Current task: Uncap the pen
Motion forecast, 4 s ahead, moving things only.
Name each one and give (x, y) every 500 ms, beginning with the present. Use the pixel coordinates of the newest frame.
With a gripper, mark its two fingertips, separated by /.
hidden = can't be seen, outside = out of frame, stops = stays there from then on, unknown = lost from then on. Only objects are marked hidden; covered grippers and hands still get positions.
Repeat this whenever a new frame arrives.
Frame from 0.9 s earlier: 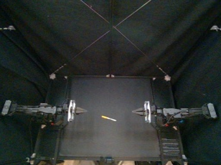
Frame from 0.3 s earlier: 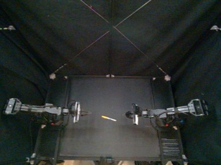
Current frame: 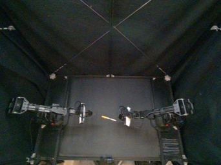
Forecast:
white pen body: (110, 119) (110, 119) (109, 120) (108, 117) (108, 113) (107, 112) (108, 111) (110, 110) (112, 110)
orange pen cap: (104, 117) (104, 117) (103, 119) (102, 116) (101, 112) (100, 111) (100, 111) (98, 110) (96, 109)
robot's left gripper: (94, 114)/(94, 115) (95, 110)/(94, 118) (95, 110)/(94, 118) (97, 110)/(97, 118) (99, 108)/(100, 116) (99, 107)/(100, 113) (99, 109)/(100, 111) (98, 109)/(98, 110) (92, 108)/(92, 110)
robot's right gripper: (121, 122)/(121, 119) (116, 126)/(117, 119) (117, 125)/(117, 121) (116, 122)/(116, 119) (115, 116)/(115, 113) (114, 116)/(114, 113) (114, 115)/(115, 112) (117, 115)/(117, 111) (120, 114)/(120, 111)

